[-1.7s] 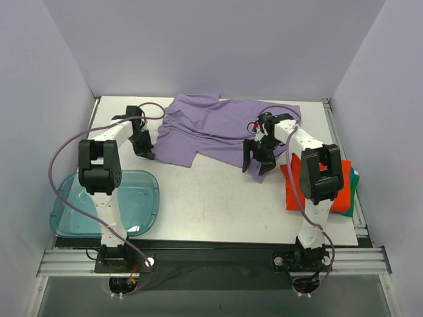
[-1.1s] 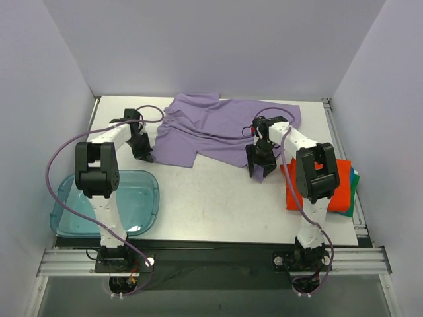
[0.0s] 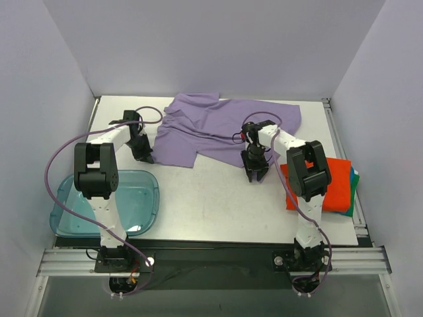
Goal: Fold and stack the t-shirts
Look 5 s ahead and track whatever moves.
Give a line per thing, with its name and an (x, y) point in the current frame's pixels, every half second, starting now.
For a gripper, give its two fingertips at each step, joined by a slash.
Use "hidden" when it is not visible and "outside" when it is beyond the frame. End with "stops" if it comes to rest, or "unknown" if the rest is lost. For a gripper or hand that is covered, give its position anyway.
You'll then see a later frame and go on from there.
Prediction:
purple t-shirt: (223, 131) (223, 131) (224, 131) (223, 137) (222, 142) (221, 148) (221, 144) (222, 141) stops
robot's left gripper: (153, 162)/(153, 162) (153, 162)/(153, 162) (153, 152)/(153, 152) (146, 146)/(146, 146) (140, 155)/(140, 155) (147, 152)/(147, 152) (157, 122)/(157, 122) (163, 109)/(163, 109) (164, 106)/(164, 106) stops
robot's right gripper: (251, 181)/(259, 180) (255, 179)/(257, 179) (261, 173)/(263, 173) (271, 183)/(273, 183) (274, 197)/(276, 197) (275, 202)/(277, 202) (276, 185)/(278, 186) (278, 168)/(280, 169) (283, 164)/(284, 165) (286, 163)/(287, 165) (287, 155)/(289, 156)

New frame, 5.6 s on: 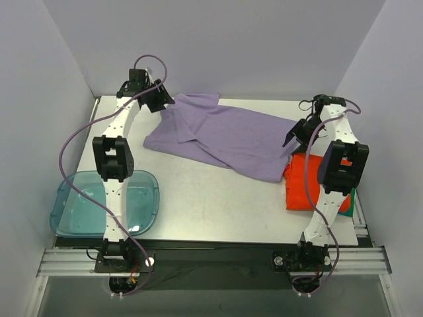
purple t-shirt: (223, 137) (223, 137) (223, 137) (217, 138) (203, 141) stops
robot's left gripper: (165, 108)/(174, 103) (144, 142)/(153, 135) (148, 145)/(152, 142) (141, 147)/(141, 147) (125, 150)/(125, 150) (123, 151)/(127, 148) (137, 129)/(143, 126) (147, 129)/(152, 125) (146, 118)/(151, 114) stops
robot's right gripper: (284, 147)/(292, 154) (264, 144)/(274, 150) (259, 151)/(269, 157) (256, 161)/(267, 166) (259, 170)/(270, 174) (257, 169)/(268, 174) (263, 161)/(272, 165) (262, 164)/(270, 167) (264, 166)/(266, 167) (259, 168)/(260, 169) (257, 168)/(258, 169)

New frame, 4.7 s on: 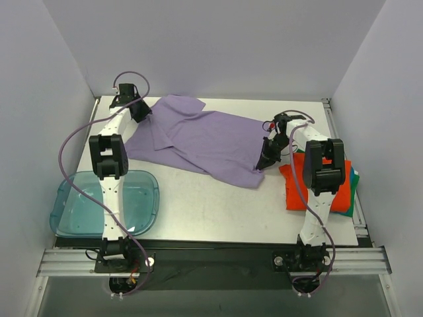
purple t-shirt: (203, 141) (203, 141) (202, 141) (201, 142) (203, 146) (206, 152) (209, 157) (211, 160) (211, 159) (212, 161) (211, 162)
robot's left gripper: (146, 118)/(151, 113) (151, 117)/(151, 116) (146, 119)/(146, 119) (104, 122)/(104, 122) (100, 132)/(100, 132) (102, 138)/(102, 138) (103, 141)/(103, 141) (105, 142)/(105, 142) (106, 141)/(106, 141) (108, 143)/(108, 143) (114, 146)/(114, 146)
robot's right gripper: (257, 168)/(259, 169) (256, 169)/(258, 169) (258, 163)/(259, 164) (254, 176)/(256, 176) (255, 199)/(257, 200) (262, 215)/(264, 215) (267, 227)/(269, 228) (270, 228)/(272, 229) (276, 222)/(277, 224) (275, 225)/(285, 233) (244, 195)/(254, 200)

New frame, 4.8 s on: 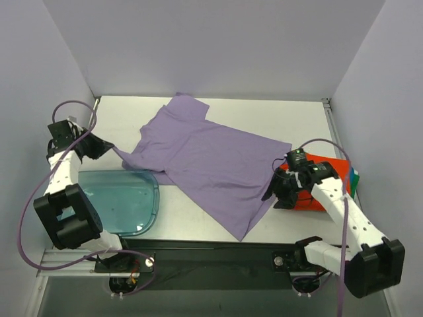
robot's left gripper: (113, 144)/(113, 144) (114, 146)/(114, 146) (113, 146)/(113, 146) (114, 146)/(114, 146) (114, 146)/(114, 146) (114, 146)/(114, 146) (109, 149)/(109, 149) (99, 149)/(99, 149) (106, 153)/(106, 153) (113, 150)/(113, 150) (115, 148)/(115, 148)
robot's right gripper: (263, 199)/(274, 206) (232, 199)/(241, 202) (242, 209)/(252, 212) (262, 217)/(271, 221) (245, 194)/(254, 197) (243, 209)/(251, 212) (247, 210)/(255, 212) (243, 206)/(252, 208) (254, 205)/(262, 208) (247, 204)/(255, 205) (230, 231)/(239, 230)

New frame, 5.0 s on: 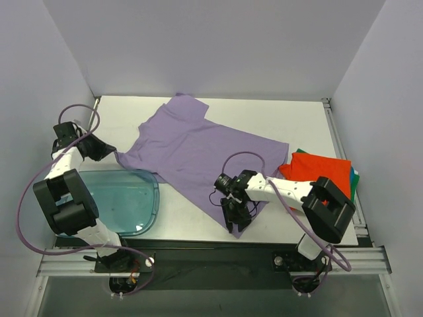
robot's left gripper: (115, 148)/(115, 148) (117, 147)/(117, 147) (118, 144)/(118, 144) (115, 137)/(115, 137) (114, 139)/(114, 139) (130, 130)/(130, 130) (141, 116)/(141, 116) (149, 111)/(149, 111) (157, 117)/(163, 113) (128, 144)/(133, 139) (136, 153)/(141, 148)
robot's right gripper: (230, 231)/(239, 230) (229, 238)/(239, 236) (237, 238)/(239, 238) (238, 237)/(240, 237) (243, 237)/(246, 237) (253, 222)/(255, 223) (266, 207)/(268, 208) (272, 202)/(274, 203) (272, 186)/(282, 191) (254, 177)/(265, 181) (252, 187)/(262, 189)

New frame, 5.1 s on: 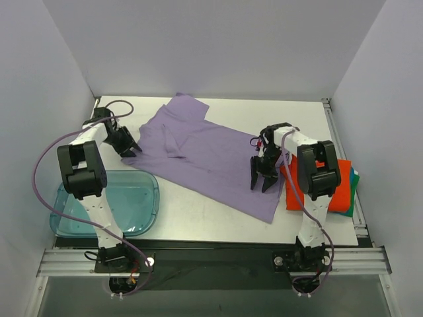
purple t-shirt: (208, 158) (203, 160) (191, 164) stops
robot's left gripper: (136, 155)/(141, 150) (131, 159)/(136, 154) (112, 160)/(118, 156) (133, 145)/(141, 142) (141, 164)/(148, 162) (145, 159)/(150, 157) (154, 157)/(154, 157) (166, 146)/(166, 146) (178, 147)/(181, 145) (166, 124)/(170, 122) (157, 133)/(160, 131)
robot's right gripper: (252, 189)/(262, 191) (249, 196)/(259, 198) (242, 204)/(253, 204) (243, 187)/(253, 188) (246, 179)/(256, 180) (246, 179)/(256, 180) (247, 178)/(257, 180) (246, 178)/(257, 180) (248, 178)/(258, 179) (245, 167)/(255, 169) (245, 170)/(255, 172)

